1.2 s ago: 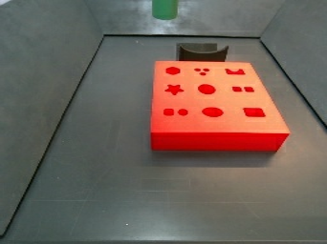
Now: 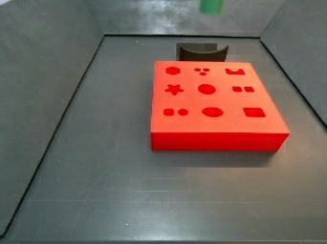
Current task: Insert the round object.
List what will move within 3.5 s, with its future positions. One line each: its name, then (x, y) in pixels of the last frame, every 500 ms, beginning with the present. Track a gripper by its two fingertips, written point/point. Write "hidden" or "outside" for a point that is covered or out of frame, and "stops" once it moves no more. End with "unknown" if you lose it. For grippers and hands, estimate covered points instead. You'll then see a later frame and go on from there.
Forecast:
green cylinder: (211, 6) (216, 18) (227, 26) (224, 47) (218, 58) (214, 63) stops
gripper: outside outside (217, 19)/(243, 20) (214, 42)/(238, 42) (208, 52)/(232, 53) (203, 58)/(227, 58) (203, 60)/(226, 61) (203, 61)/(226, 62)

